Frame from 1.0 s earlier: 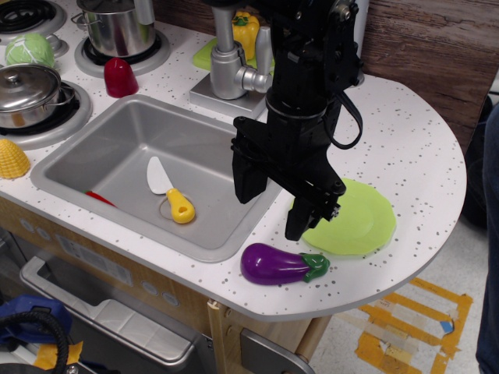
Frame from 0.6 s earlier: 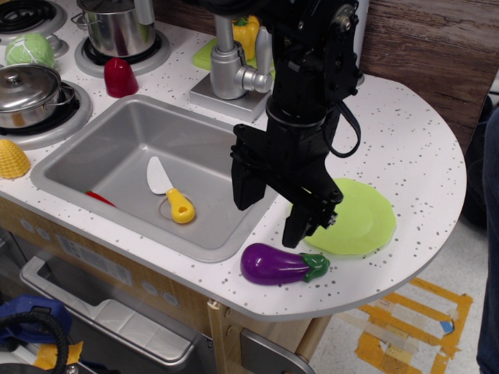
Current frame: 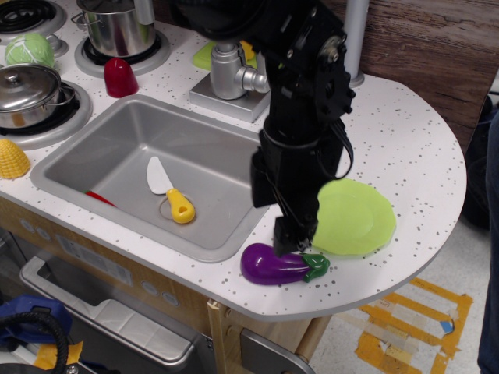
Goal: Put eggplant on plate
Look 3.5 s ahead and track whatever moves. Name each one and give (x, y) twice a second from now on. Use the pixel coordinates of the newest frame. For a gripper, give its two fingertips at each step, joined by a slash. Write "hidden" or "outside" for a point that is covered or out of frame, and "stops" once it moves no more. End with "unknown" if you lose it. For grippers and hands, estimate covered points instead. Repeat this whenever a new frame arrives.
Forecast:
purple toy eggplant: (281, 265) (280, 265) (278, 266) (278, 265) (271, 266) (262, 246) (306, 195) (336, 195)
black robot gripper: (264, 205)/(284, 252) (274, 231)/(292, 277) (274, 256)/(290, 298) (287, 262)/(297, 288) (283, 265)/(291, 288) (278, 244)/(286, 265) (320, 192)/(329, 213) (347, 191)/(357, 211)

